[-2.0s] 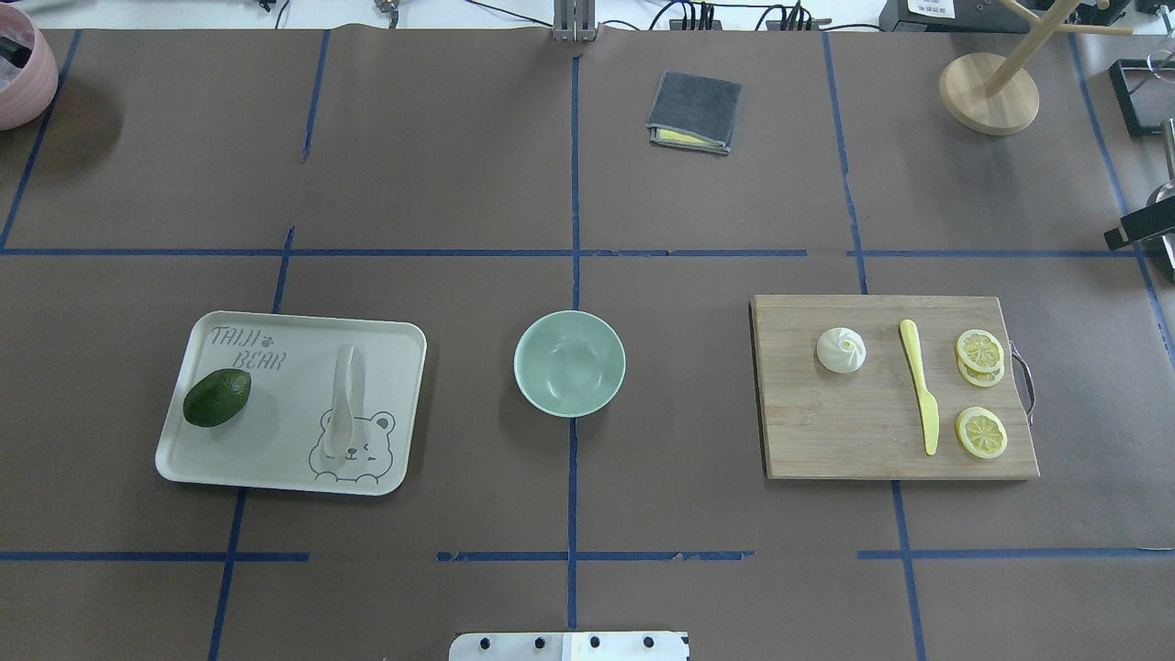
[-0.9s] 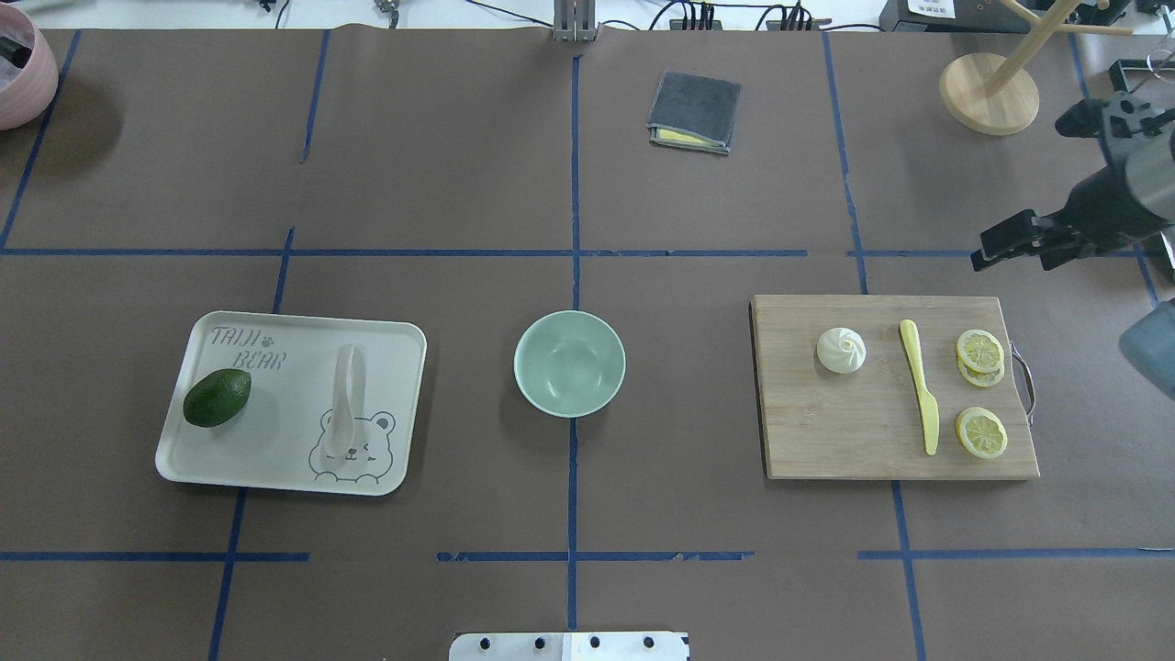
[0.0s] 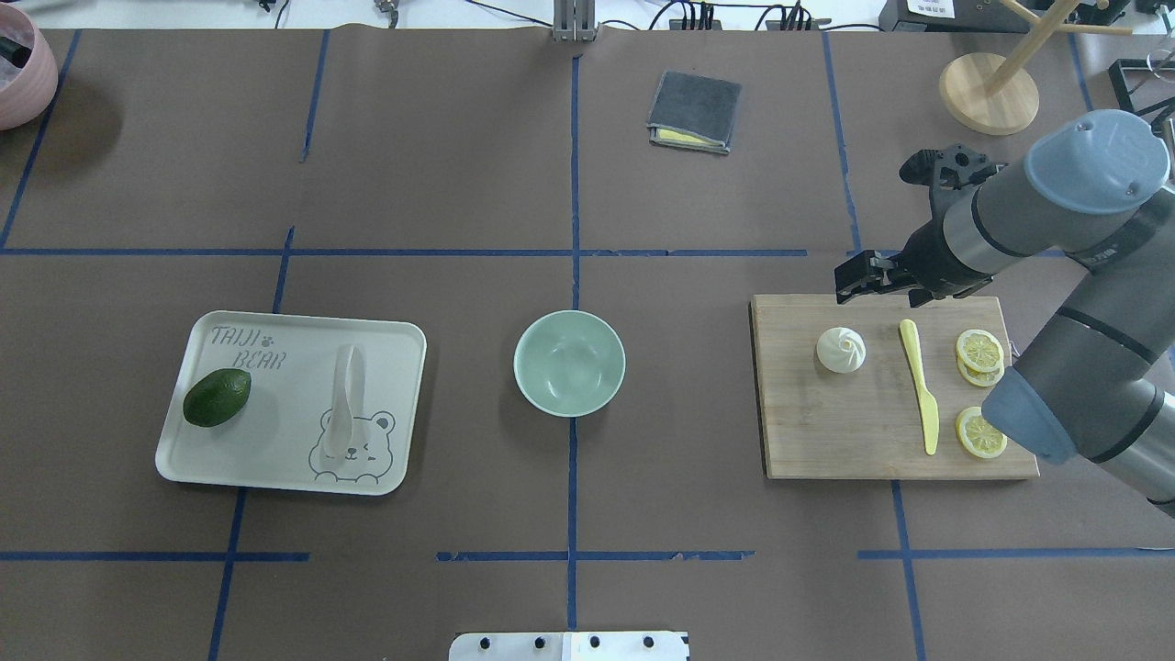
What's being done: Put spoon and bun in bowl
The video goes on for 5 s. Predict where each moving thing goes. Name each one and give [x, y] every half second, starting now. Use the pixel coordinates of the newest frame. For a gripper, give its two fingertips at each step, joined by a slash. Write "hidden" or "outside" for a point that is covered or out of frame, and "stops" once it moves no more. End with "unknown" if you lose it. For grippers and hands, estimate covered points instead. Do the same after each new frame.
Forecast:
white ceramic spoon: [341, 404] [341, 404] [341, 404] [341, 404] [343, 403] [394, 389] [496, 381] [566, 372] [585, 355] stops
robot's left gripper: outside [186, 292]/[247, 292] [302, 343]/[366, 341] [322, 367]/[374, 367] [344, 375]/[363, 375] [389, 359]/[401, 358] [512, 347]/[525, 345] [573, 341]/[585, 340] [585, 317]/[597, 315] [577, 303]/[591, 303] [489, 294]/[553, 293]

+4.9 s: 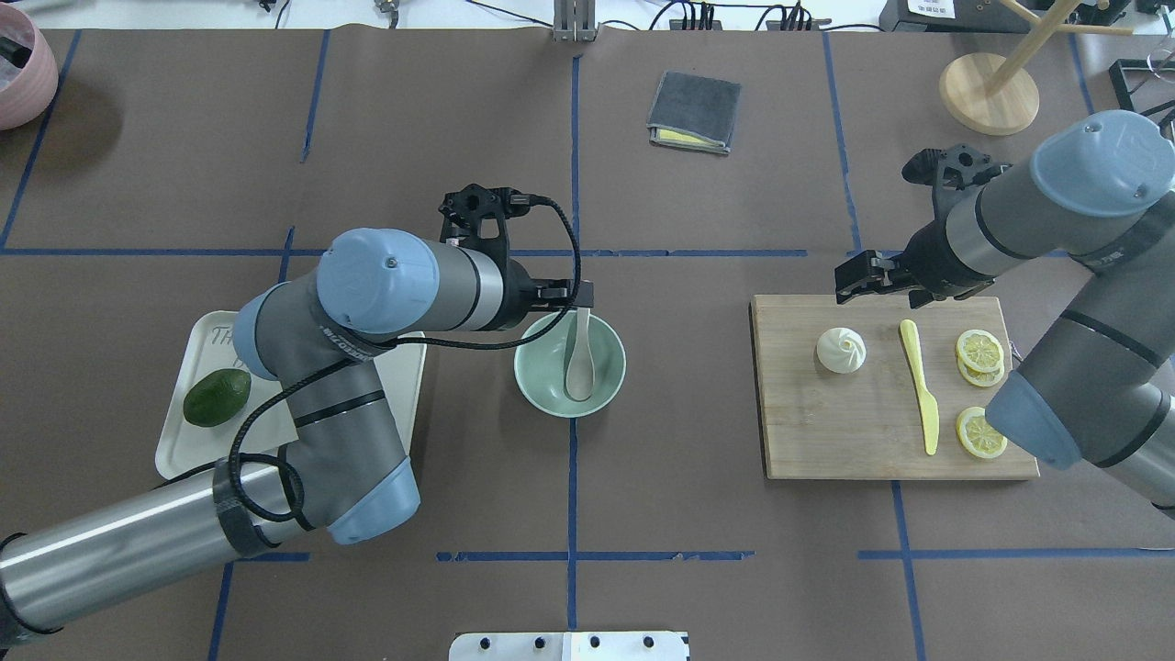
white steamed bun: [841, 349] [841, 349] [839, 349] [837, 346] [834, 340] [744, 340] [620, 344] [562, 367] [546, 365] stops
robot's left gripper: [521, 300]/[580, 298] [400, 261]/[465, 268] [364, 250]/[429, 259] [367, 251]/[432, 260] [364, 247]/[430, 256] [300, 240]/[367, 250] [154, 188]/[223, 212] [118, 176]/[187, 204] [116, 178]/[185, 206] [55, 189]/[122, 227] outside
robot's right gripper: [841, 297]/[909, 300] [823, 326]/[890, 327] [795, 339]/[857, 336] [815, 338]/[843, 337] [829, 330]/[837, 330] [752, 305]/[758, 306] [605, 322]/[611, 323] [566, 343]/[589, 347] [546, 339]/[602, 351] [673, 302]/[742, 318] [942, 252]/[1011, 252]

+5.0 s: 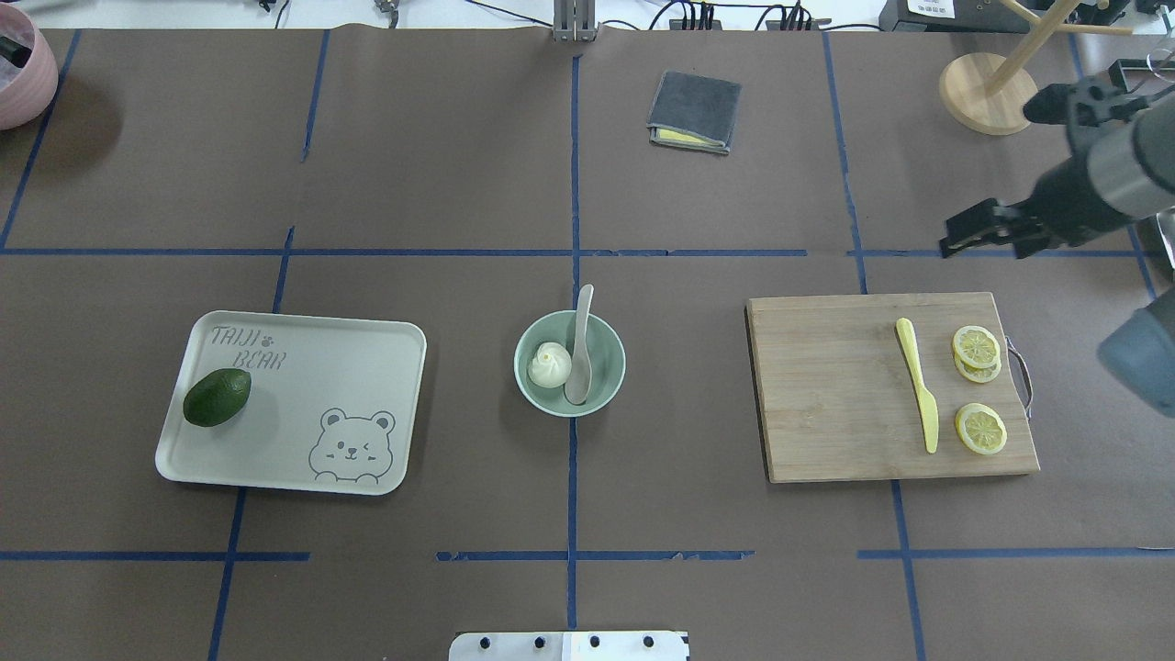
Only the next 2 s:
robot's right gripper: [942, 252]/[1011, 252] [1153, 258]/outside outside outside outside

